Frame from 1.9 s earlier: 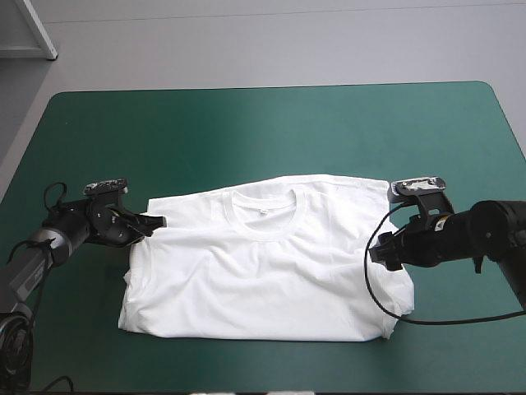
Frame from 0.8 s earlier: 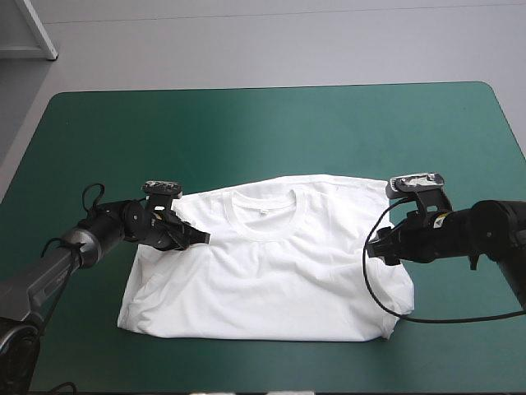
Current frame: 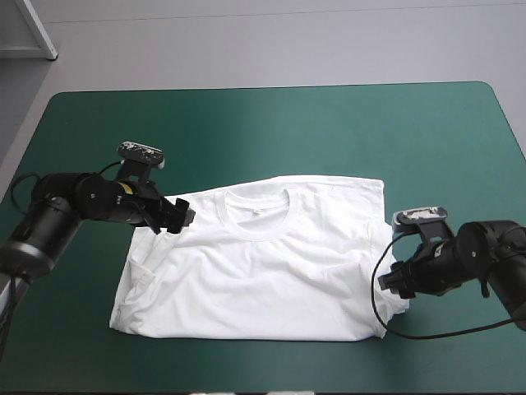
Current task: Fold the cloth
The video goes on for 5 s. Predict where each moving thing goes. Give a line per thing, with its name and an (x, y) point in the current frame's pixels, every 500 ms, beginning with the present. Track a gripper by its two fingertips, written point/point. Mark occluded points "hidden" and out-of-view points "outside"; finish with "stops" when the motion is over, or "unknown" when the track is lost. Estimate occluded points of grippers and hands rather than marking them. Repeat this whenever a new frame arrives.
left gripper: (182, 203)/(192, 218) (155, 217)/(173, 223) (143, 224)/(162, 226) (141, 223)/(160, 226) (141, 223)/(160, 226) (141, 221)/(160, 224) (145, 241)/(158, 248) (152, 273)/(155, 287) (154, 294)/(151, 309) (150, 301)/(147, 309) (150, 302)/(147, 309)
right gripper: (394, 267)/(401, 295) (392, 275)/(396, 300) (389, 284)/(391, 291) (383, 264)/(384, 270) (351, 260)/(353, 266) (336, 258)/(342, 277) (344, 273)/(352, 298) (365, 296)/(374, 324) (368, 305)/(378, 333) (350, 297)/(361, 321) (355, 313)/(358, 319)

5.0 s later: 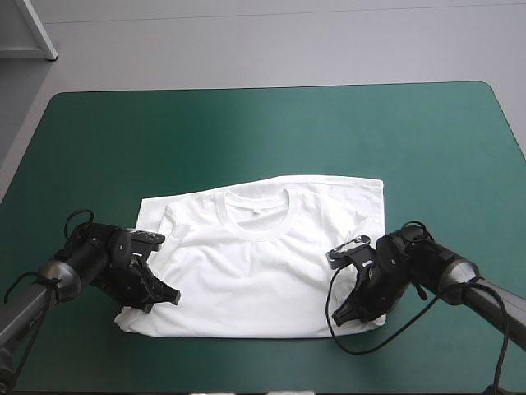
white T-shirt: (256, 260) (255, 250) (256, 235) (260, 208) (259, 205) (259, 206) (259, 206) (259, 206) (257, 206) (255, 205) (253, 205)
left gripper: (150, 302)/(147, 309) (143, 291)/(141, 296) (143, 247)/(140, 252) (160, 182)/(158, 187) (162, 180)/(159, 184) (169, 165)/(163, 180) (199, 163)/(194, 176) (235, 164)/(232, 172) (248, 174)/(244, 180) (254, 185)/(251, 190) (261, 196)/(258, 201)
right gripper: (355, 314)/(358, 319) (363, 305)/(366, 310) (354, 262)/(357, 267) (362, 189)/(364, 194) (348, 177)/(351, 181) (333, 164)/(336, 182) (362, 156)/(365, 177) (402, 150)/(405, 170) (394, 160)/(395, 180) (374, 175)/(374, 194) (353, 189)/(353, 208)

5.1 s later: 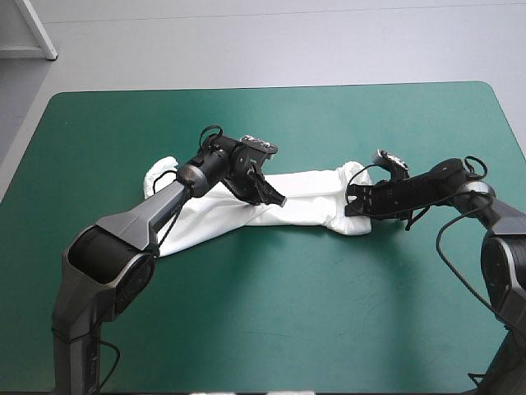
white T-shirt: (252, 205) (241, 196) (232, 191) (226, 192) (205, 199) (198, 204) (191, 209) (188, 211) (188, 211) (205, 203) (280, 173)
left gripper: (262, 198)/(259, 203) (262, 198)/(259, 203) (259, 195)/(256, 200) (222, 176)/(219, 181) (145, 161)/(142, 167) (132, 162)/(129, 168) (119, 163)/(115, 170) (113, 162)/(110, 170) (114, 161)/(111, 169) stops
right gripper: (349, 192)/(348, 211) (323, 160)/(324, 171) (300, 145)/(301, 152) (281, 150)/(283, 157) (219, 160)/(222, 166) (202, 150)/(207, 159) (186, 139)/(192, 151) (198, 149)/(203, 165) (233, 177)/(237, 197) (247, 183)/(251, 196) (324, 156)/(327, 163)

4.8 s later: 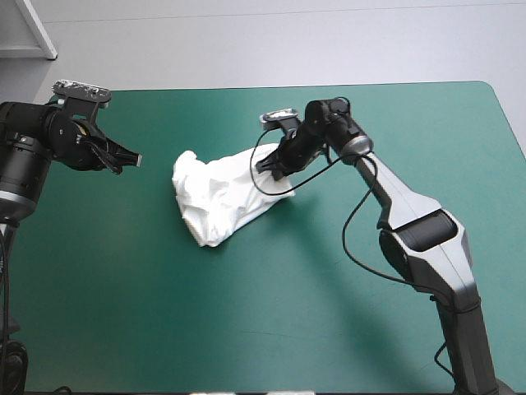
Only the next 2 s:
white T-shirt: (228, 191) (389, 136) (410, 137) stops
left gripper: (117, 160)/(113, 167) (117, 159)/(113, 166) (118, 157)/(115, 164) (127, 145)/(124, 152) (134, 136)/(131, 142)
right gripper: (272, 169)/(275, 174) (435, 131)/(438, 138) (450, 125)/(473, 143) (405, 108)/(419, 120) (369, 95)/(374, 101)

